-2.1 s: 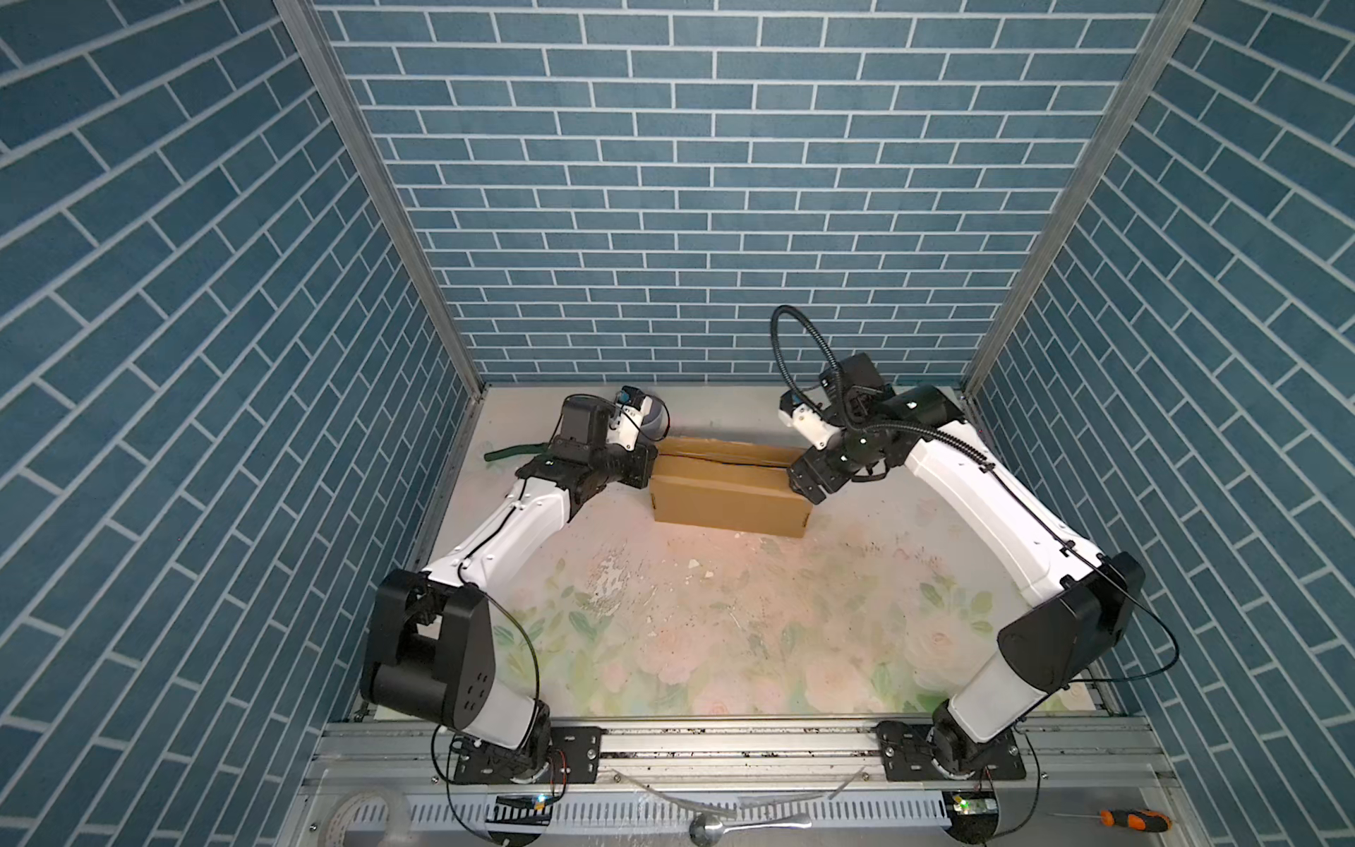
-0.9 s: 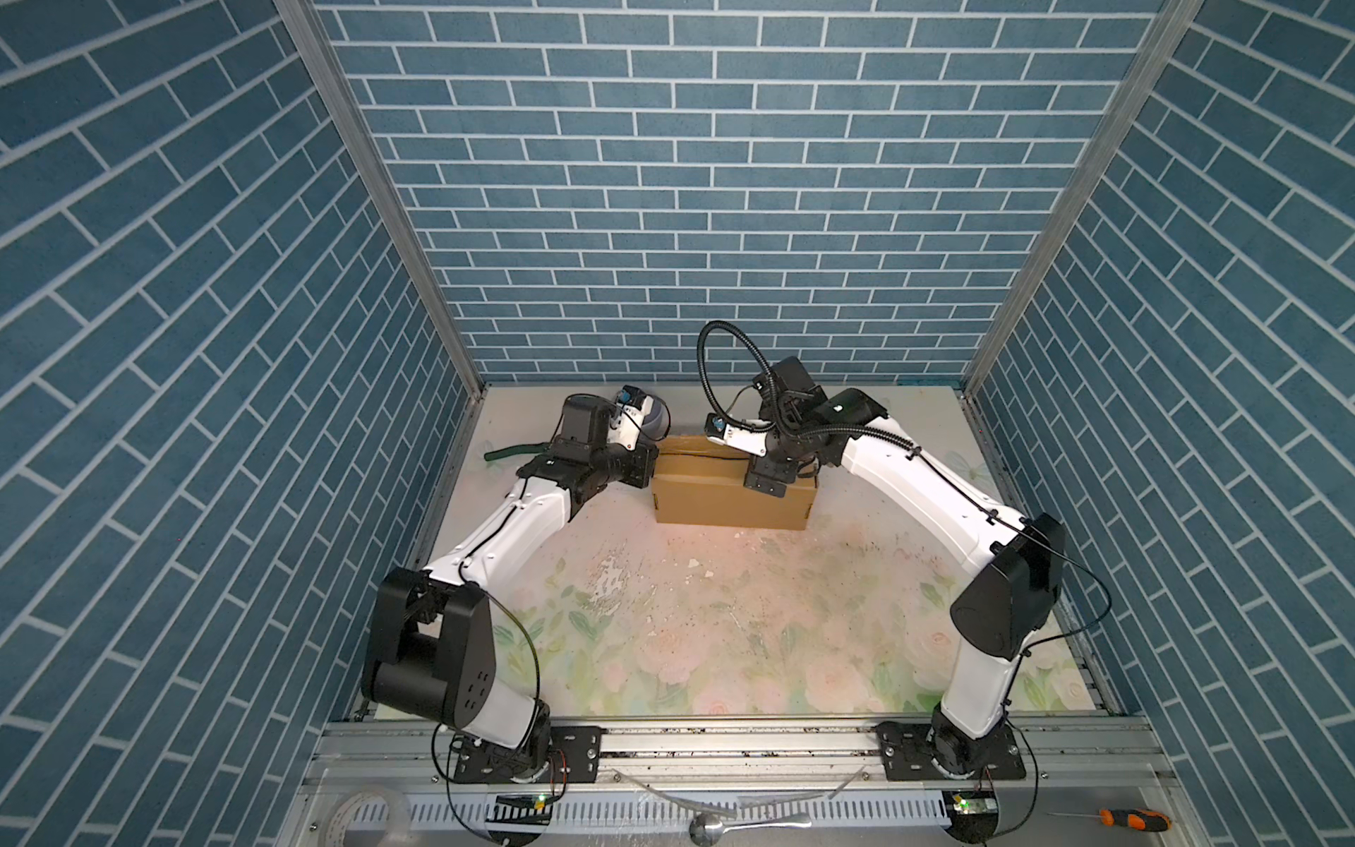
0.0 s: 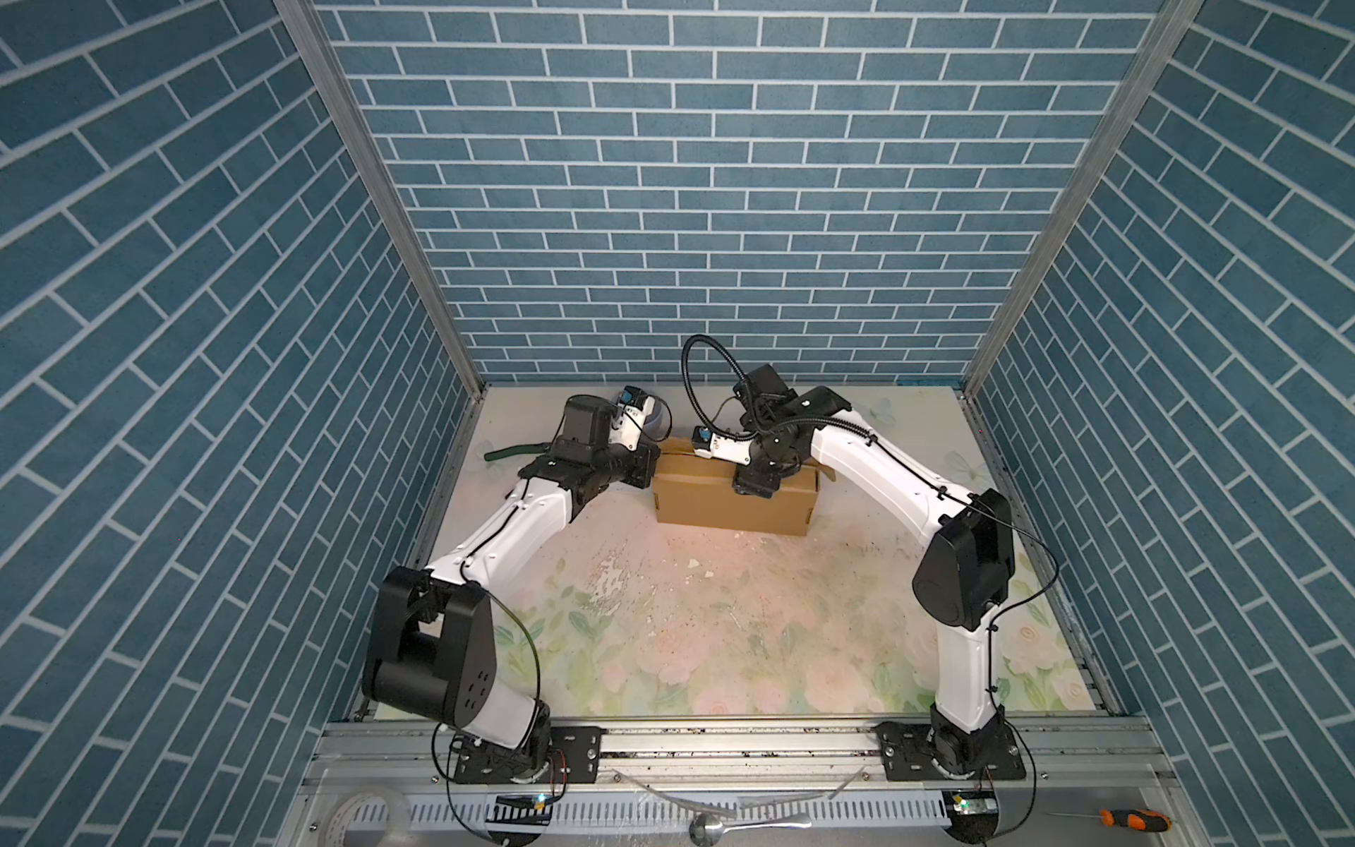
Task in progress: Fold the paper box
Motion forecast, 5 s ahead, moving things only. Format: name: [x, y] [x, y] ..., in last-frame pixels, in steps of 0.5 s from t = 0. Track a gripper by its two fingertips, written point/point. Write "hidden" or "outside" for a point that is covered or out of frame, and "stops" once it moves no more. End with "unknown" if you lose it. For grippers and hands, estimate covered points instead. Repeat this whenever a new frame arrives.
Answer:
robot's right gripper: [740, 490]/[747, 457] [739, 488]/[744, 465] [738, 486]/[743, 465] [739, 485]/[743, 465] [738, 484]/[743, 465] [739, 484]/[743, 466] [739, 483]/[743, 465] [739, 488]/[748, 453] [770, 447]/[787, 423] [837, 462]/[862, 453] [826, 488]/[838, 481]

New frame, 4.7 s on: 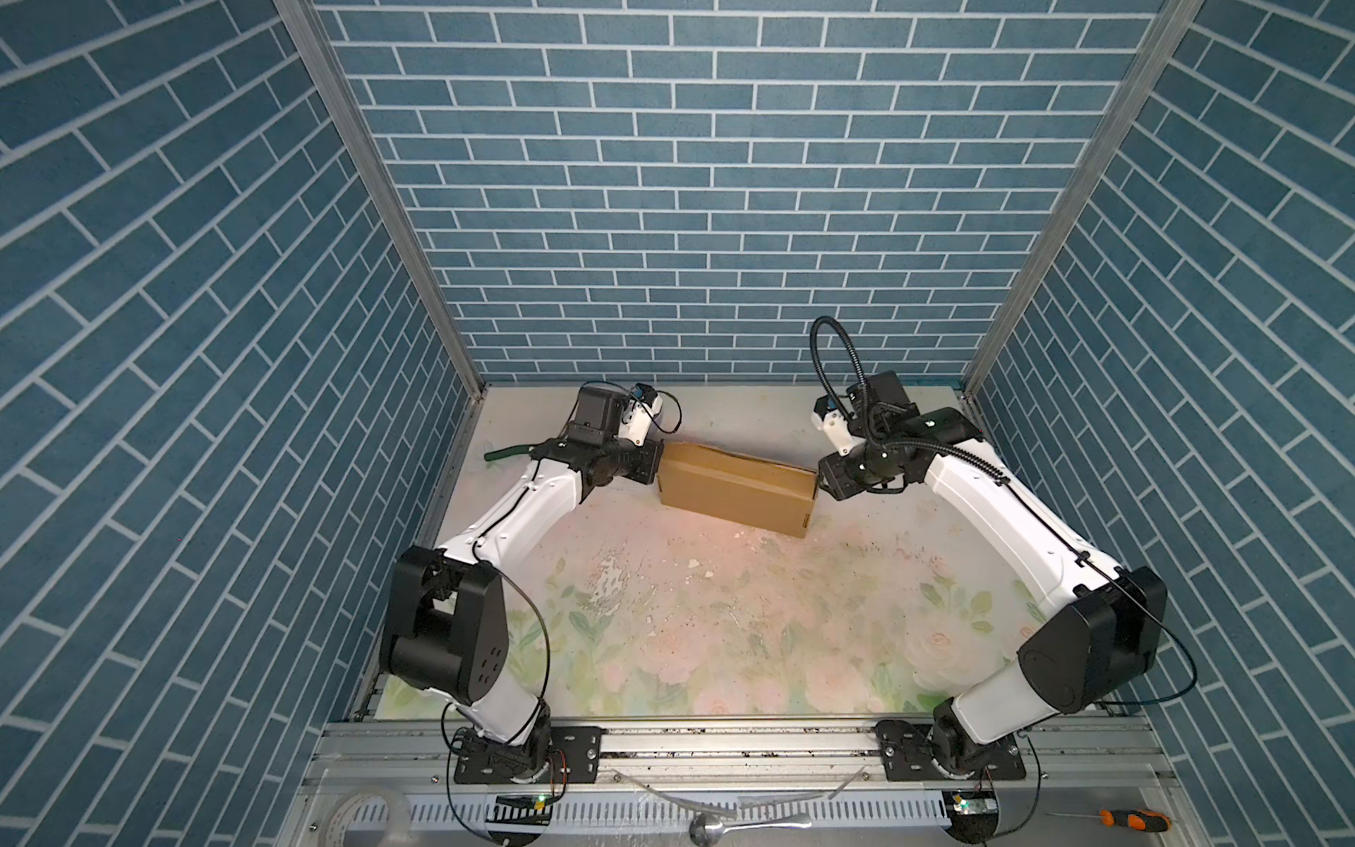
robot's left gripper: [658, 454]/[659, 454] [658, 454]/[659, 454] [658, 454]/[659, 454] [657, 455]/[659, 455] [656, 454]/[658, 455] [654, 453]/[664, 456] [697, 438]/[710, 444] [769, 479]/[775, 483] [769, 485]/[775, 488] [771, 481]/[777, 484] [697, 412]/[717, 422]
robot's right gripper: [821, 483]/[843, 473] [829, 483]/[837, 478] [828, 479]/[835, 475] [829, 476]/[829, 476] [822, 469]/[823, 469] [821, 473]/[821, 473] [819, 478]/[819, 478] [819, 475]/[819, 475] [816, 473]/[816, 473] [818, 471]/[818, 471] [818, 487]/[819, 488]

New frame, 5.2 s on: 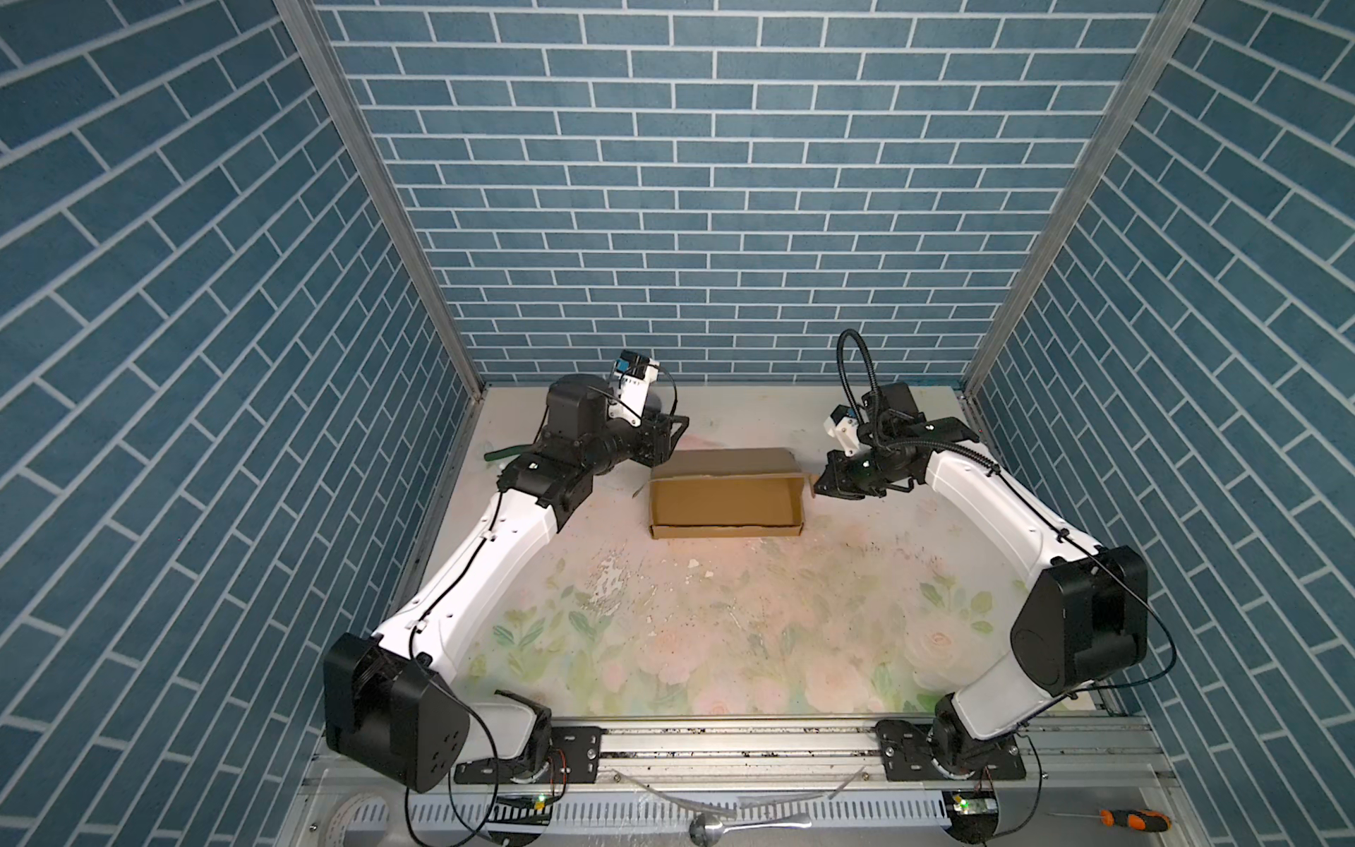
brown cardboard box: [726, 493] [726, 491] [728, 491] [726, 492] [724, 497] [719, 500] [715, 498] [712, 496] [705, 523] [708, 528] [709, 544]
robot's left gripper: [659, 411]/[686, 421] [638, 448]/[668, 452] [641, 463]/[669, 465] [641, 501]/[668, 504] [637, 505]/[666, 507] [622, 492]/[664, 488] [635, 523]/[669, 514] [636, 520]/[662, 511] [625, 547]/[649, 534] [625, 533]/[651, 516] [626, 538]/[650, 515]
robot's right gripper: [817, 489]/[818, 489] [809, 502]/[825, 504] [817, 442]/[841, 445] [802, 507]/[827, 504] [798, 505]/[822, 502] [797, 490]/[829, 494] [771, 505]/[797, 516] [772, 503]/[789, 517] [778, 524]/[787, 539] [787, 535]/[794, 554] [789, 542]/[793, 560]

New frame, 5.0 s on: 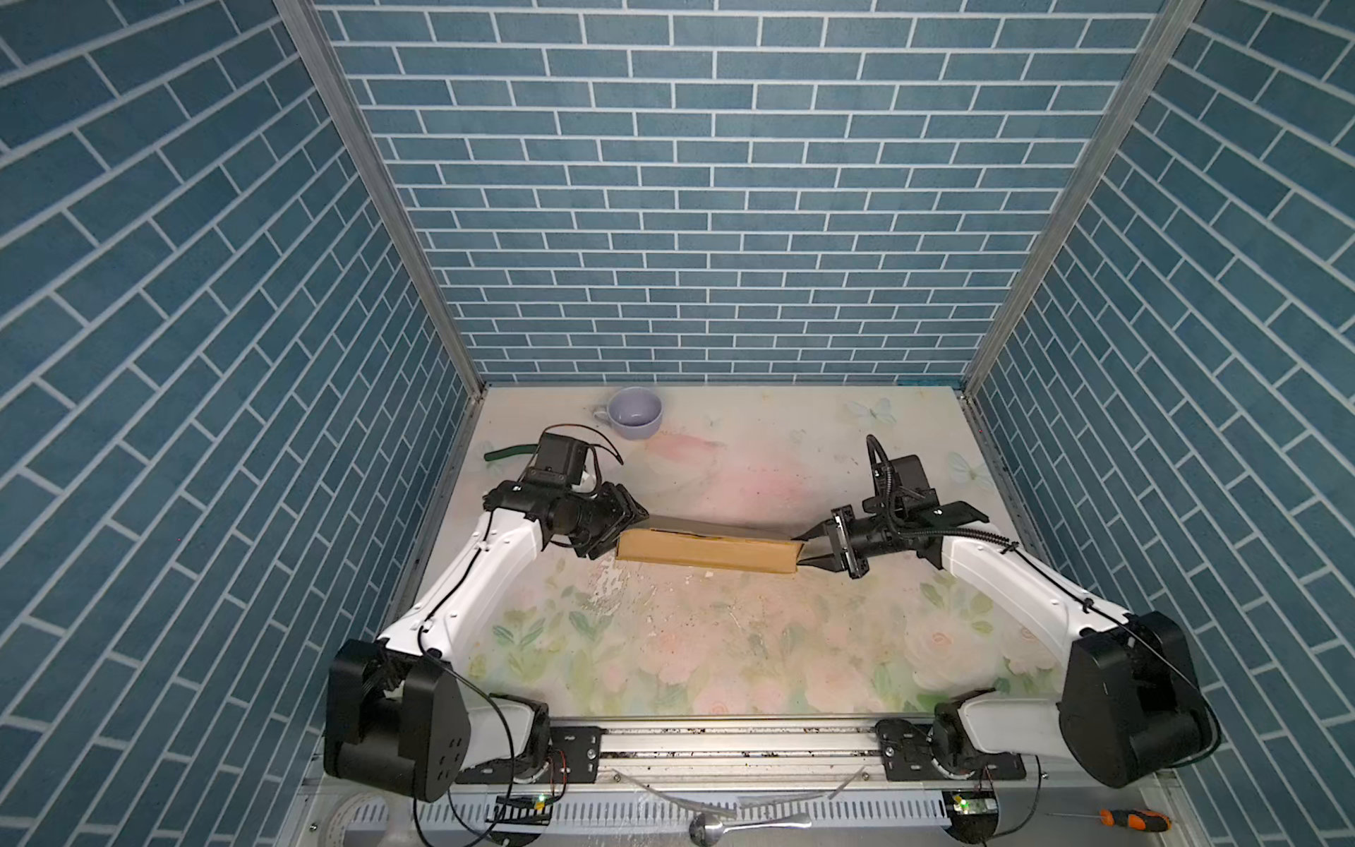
brown cardboard box: [709, 544] [712, 532] [712, 511] [708, 495] [706, 494] [705, 493] [702, 493] [687, 492] [695, 466] [717, 423] [715, 435]
robot's left gripper: [626, 538]/[650, 515] [633, 533]/[658, 504] [625, 504]/[653, 465] [573, 478]/[614, 457] [588, 450]/[630, 450] [632, 527]/[670, 504] [654, 524]/[673, 510] [646, 523]/[665, 506] [618, 513]/[640, 480] [618, 423]/[677, 448] [653, 442]/[679, 500]
robot's right gripper: [789, 542]/[793, 560] [791, 523]/[795, 539] [790, 515]/[793, 530] [787, 500]/[790, 511] [785, 480]/[799, 511] [770, 478]/[799, 502] [743, 488]/[769, 506] [731, 498]/[743, 511] [732, 479]/[735, 495] [764, 429]/[760, 449] [764, 443]/[762, 465]

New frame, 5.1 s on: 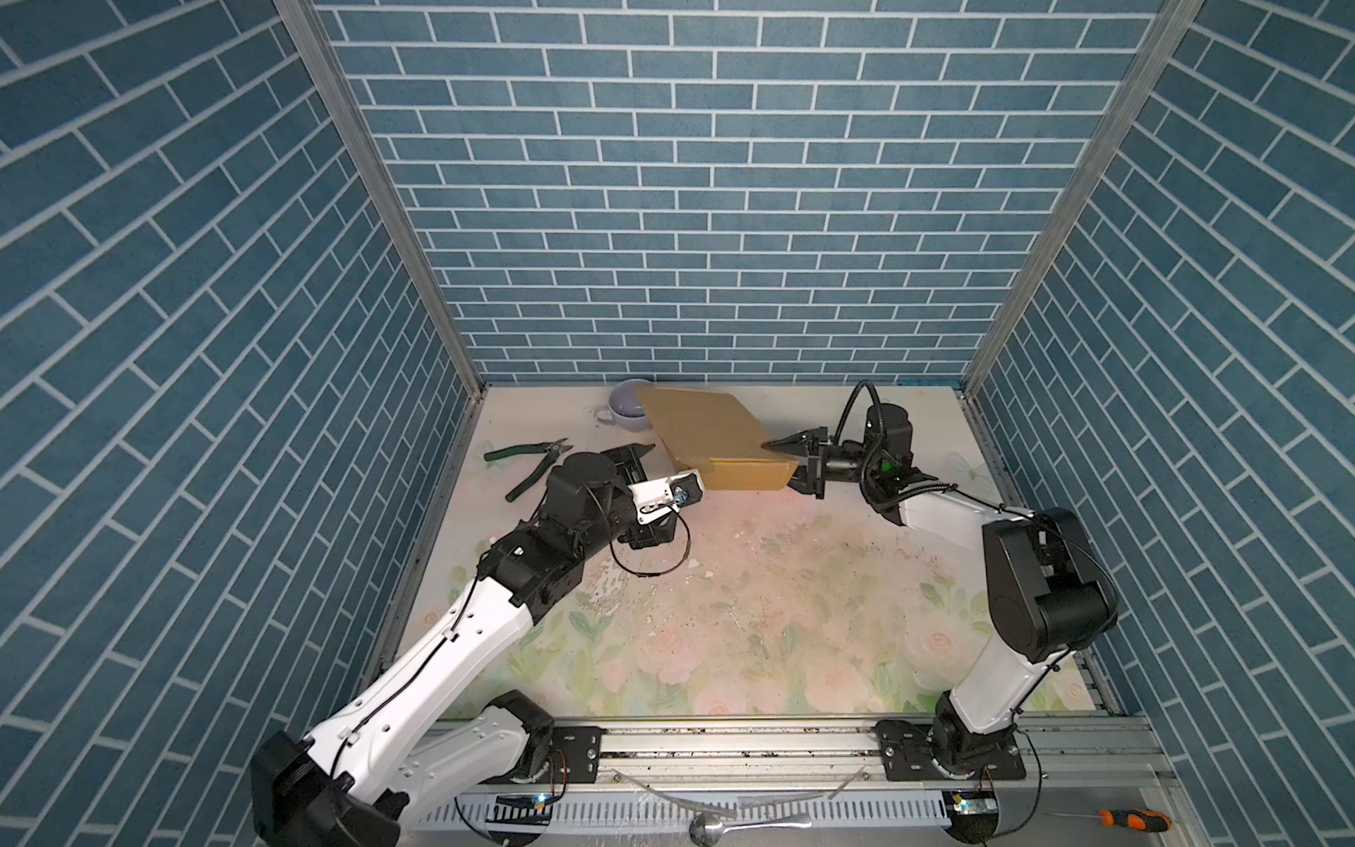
brown cardboard box: [714, 440] [703, 462] [693, 473] [694, 495] [692, 514] stops
robot's left gripper: [653, 447]/[676, 505] [666, 458]/[677, 512] [670, 479]/[674, 510] [670, 487]/[673, 516] [736, 491]/[734, 516] [733, 514]/[731, 535] [734, 500]/[731, 541] [739, 488]/[735, 537] [751, 455]/[753, 519] [664, 403]/[692, 440] [551, 436]/[598, 446]
robot's right gripper: [762, 447]/[761, 469] [752, 463]/[753, 485] [751, 467]/[754, 496] [815, 437]/[819, 472] [825, 468]/[840, 489] [841, 480]/[856, 501] [840, 480]/[855, 501] [837, 482]/[853, 503] [836, 477]/[866, 492] [843, 458]/[885, 451] [785, 519]/[808, 501]

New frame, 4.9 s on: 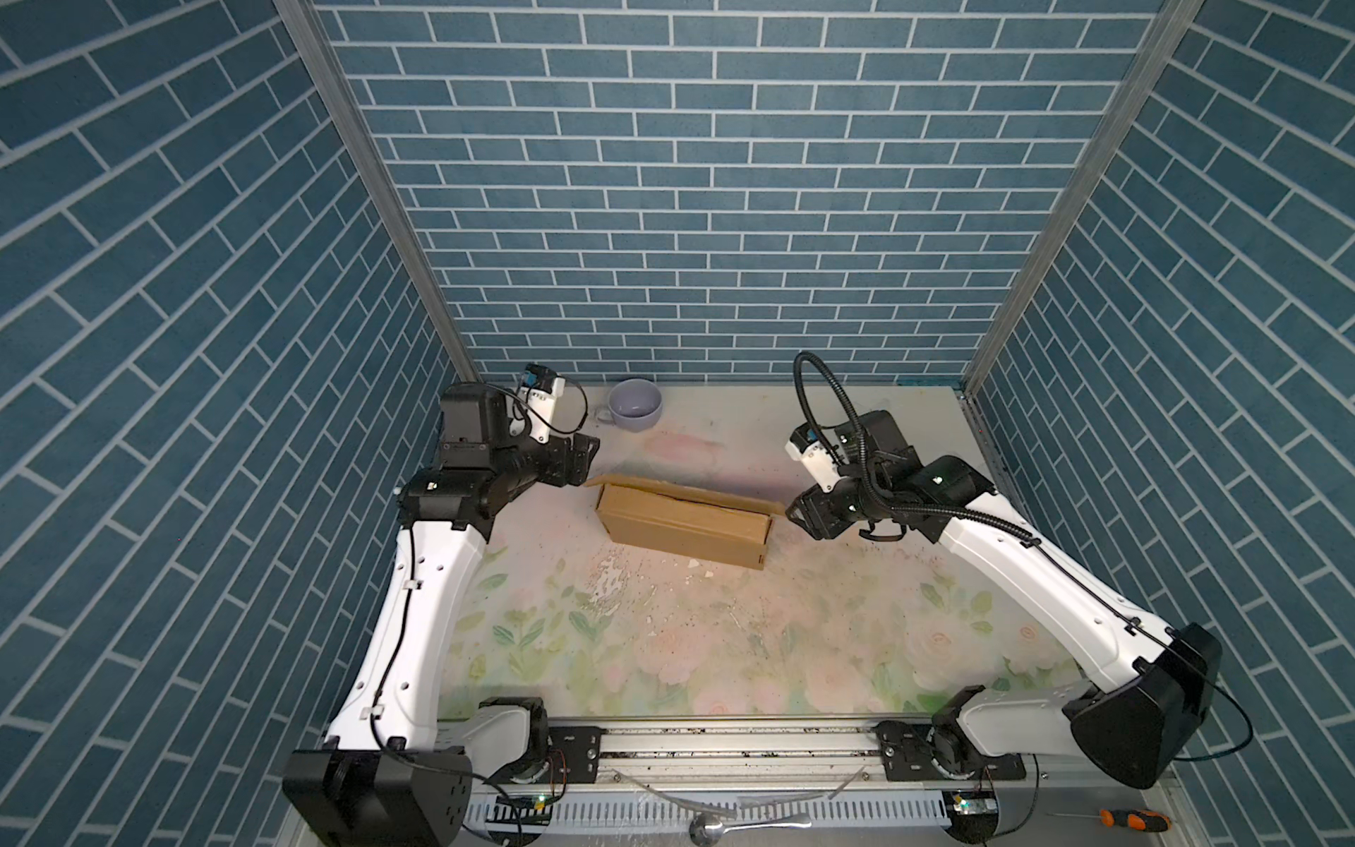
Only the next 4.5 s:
robot's left gripper: [550, 431]/[598, 443] [569, 451]/[612, 467] [574, 478]/[608, 492] [590, 490]/[604, 496] [595, 488]/[604, 492] [601, 482]/[607, 484] [588, 466]/[607, 472] [710, 529]/[722, 548] [728, 523]/[738, 537] [725, 526]/[735, 539]
robot's right gripper: [789, 514]/[814, 497] [779, 519]/[798, 502] [781, 514]/[793, 502] [780, 512]/[786, 507] [781, 509]/[782, 508] [779, 497]/[779, 496] stops

